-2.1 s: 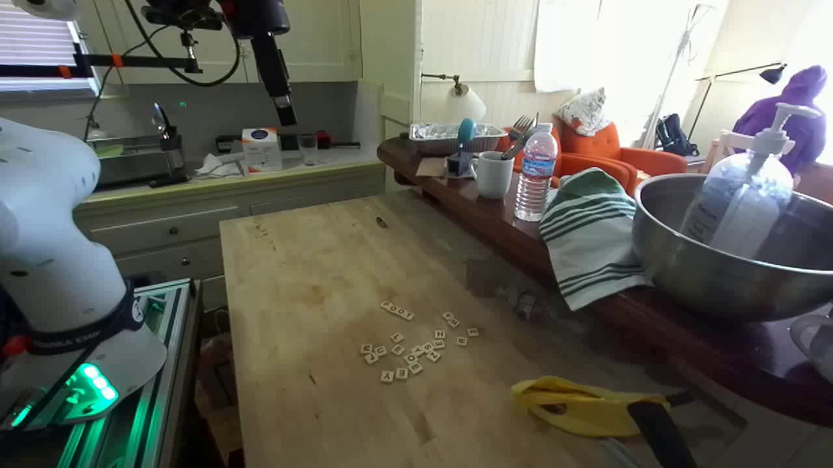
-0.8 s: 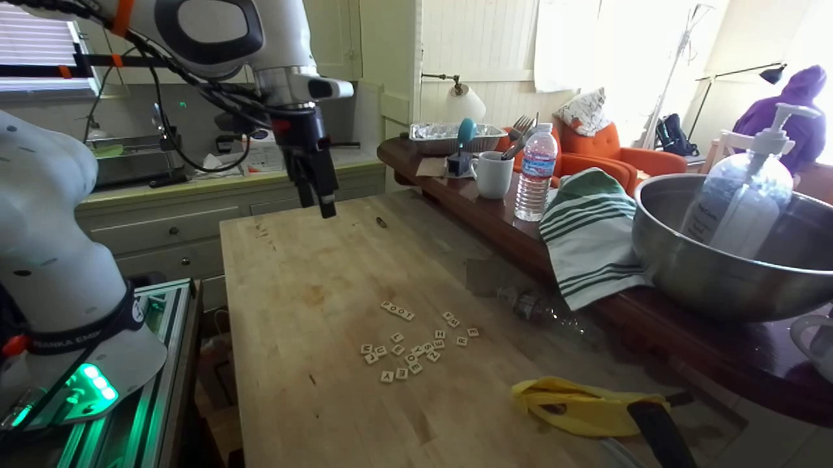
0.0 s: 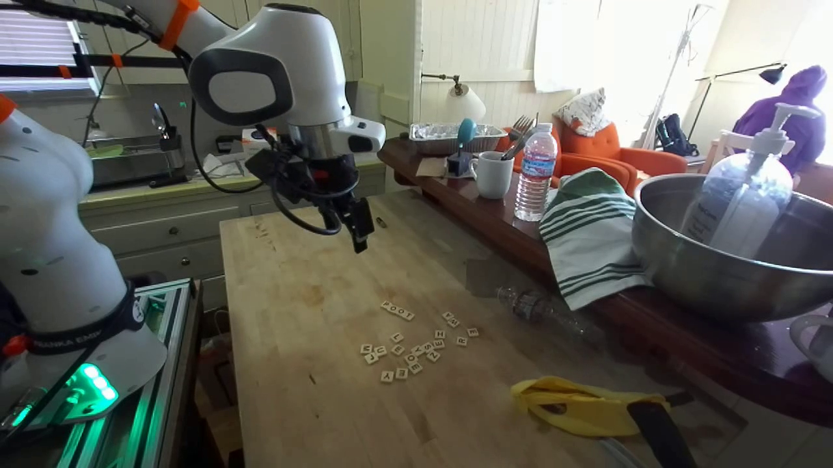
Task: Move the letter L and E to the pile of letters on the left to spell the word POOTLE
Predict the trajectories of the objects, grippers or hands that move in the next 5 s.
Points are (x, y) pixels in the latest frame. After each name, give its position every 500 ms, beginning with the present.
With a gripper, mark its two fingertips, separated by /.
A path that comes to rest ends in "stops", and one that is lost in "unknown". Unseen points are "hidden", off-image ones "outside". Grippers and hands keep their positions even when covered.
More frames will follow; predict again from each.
gripper: (361, 250)/(334, 231) (366, 267)/(341, 245) (384, 296)/(368, 280) (387, 313)/(385, 311) (394, 324)/(393, 324) (397, 329)/(396, 328) (399, 332)/(399, 332) stops

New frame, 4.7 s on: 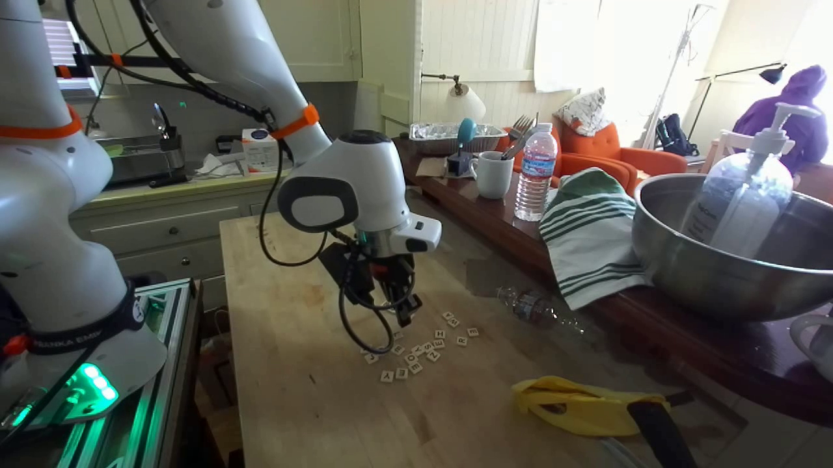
gripper: (405, 324)/(405, 323) (400, 334)/(400, 333) (398, 337)/(398, 337) (403, 336)/(403, 335) (408, 335)/(407, 335) (413, 335)/(413, 335) (418, 334)/(418, 334) (419, 333)/(418, 333) stops

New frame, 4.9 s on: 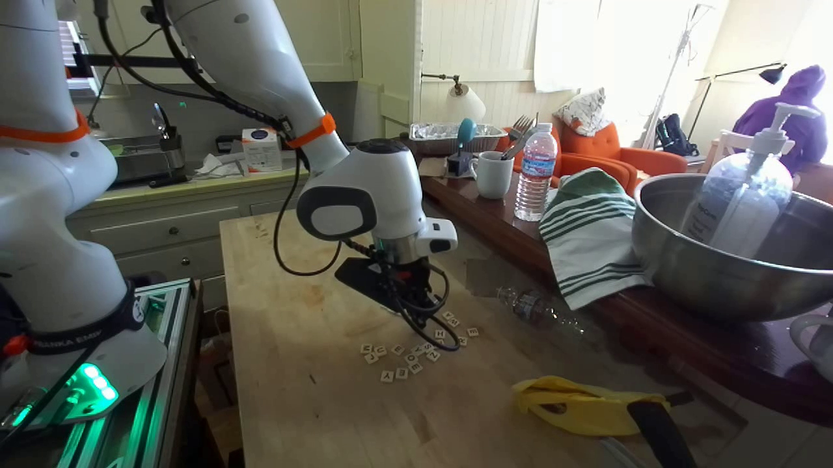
cream letter tile T: (409, 316) (407, 316) (406, 316) (405, 315) (405, 315) (402, 313) (397, 311) (394, 310) (393, 309) hidden hidden
gripper: (420, 328)/(420, 328) (421, 325)/(420, 325) (420, 322)/(420, 322) (419, 319)/(419, 319) (419, 319)/(419, 319) (417, 318)/(417, 318) (410, 317)/(409, 317) (404, 315)/(403, 315) (406, 309)/(405, 309) (404, 317)/(404, 317) (408, 331)/(408, 331)

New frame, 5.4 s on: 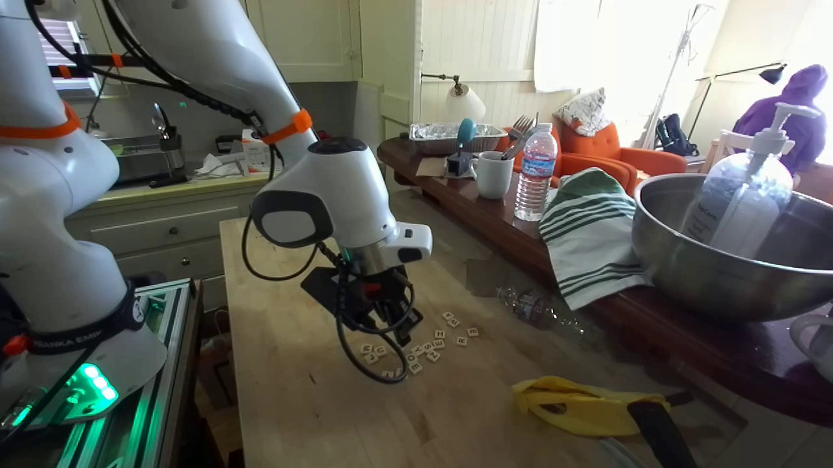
gripper: (405, 342)/(404, 342) (402, 351)/(402, 351) (402, 350)/(402, 350) (403, 350)/(402, 350) (408, 348)/(408, 348) (414, 345)/(414, 345) (417, 341)/(417, 341) (419, 336)/(419, 336) (419, 332)/(419, 332) (418, 328)/(418, 328) (416, 325)/(416, 325)

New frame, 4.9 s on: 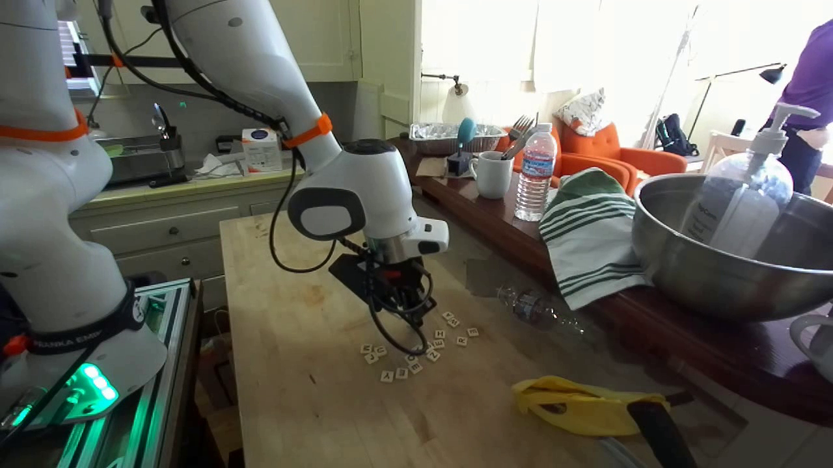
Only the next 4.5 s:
gripper: (417, 326)/(417, 326) (414, 322)/(414, 322) (409, 317)/(408, 316) (408, 316)/(407, 316) (403, 312)/(403, 312) (396, 308)/(396, 308) (392, 296)/(390, 295) (393, 286)/(376, 276) (395, 283)/(368, 267) (392, 283)/(366, 267)

